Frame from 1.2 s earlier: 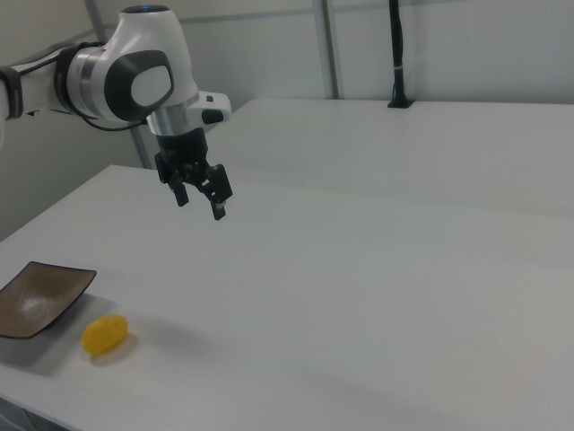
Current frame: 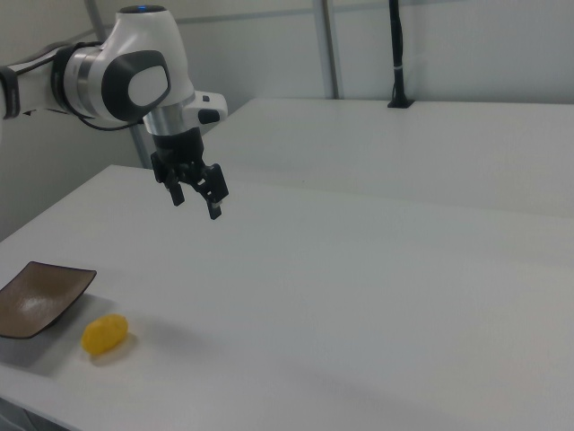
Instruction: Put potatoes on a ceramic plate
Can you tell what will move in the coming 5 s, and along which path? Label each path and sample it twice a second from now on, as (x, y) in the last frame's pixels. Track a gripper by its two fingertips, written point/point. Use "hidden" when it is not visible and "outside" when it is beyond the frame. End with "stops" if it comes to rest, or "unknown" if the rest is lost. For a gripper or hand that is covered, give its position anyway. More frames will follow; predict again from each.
yellow potato: (105, 334) (105, 334) (105, 334) (105, 334) (105, 334) (105, 334) (105, 334) (105, 333) (98, 311) (91, 290) (82, 271)
gripper: (216, 216)/(182, 205) (206, 224)/(180, 208) (197, 247)/(179, 226) (166, 268)/(146, 251) (147, 289)/(127, 272) (131, 306)/(108, 292) (123, 321)/(100, 307) (123, 333)/(99, 319) (117, 338)/(99, 328) (121, 313)/(104, 302) (93, 275)/(76, 263)

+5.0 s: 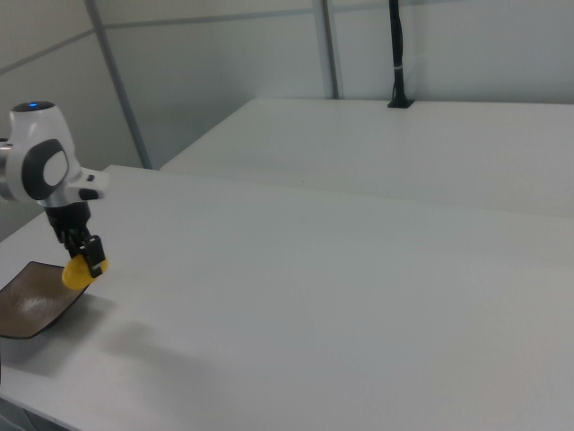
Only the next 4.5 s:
yellow potato: (84, 270) (52, 279) (19, 289) (27, 293) (49, 294) stops
gripper: (97, 276)/(80, 264) (54, 274)/(35, 263) (54, 276)/(31, 260) (57, 272)/(32, 255) (93, 263)/(66, 252) (172, 231)/(139, 227) (211, 215)/(179, 208) (228, 207)/(194, 196) (229, 209)/(194, 197) (226, 212)/(191, 201)

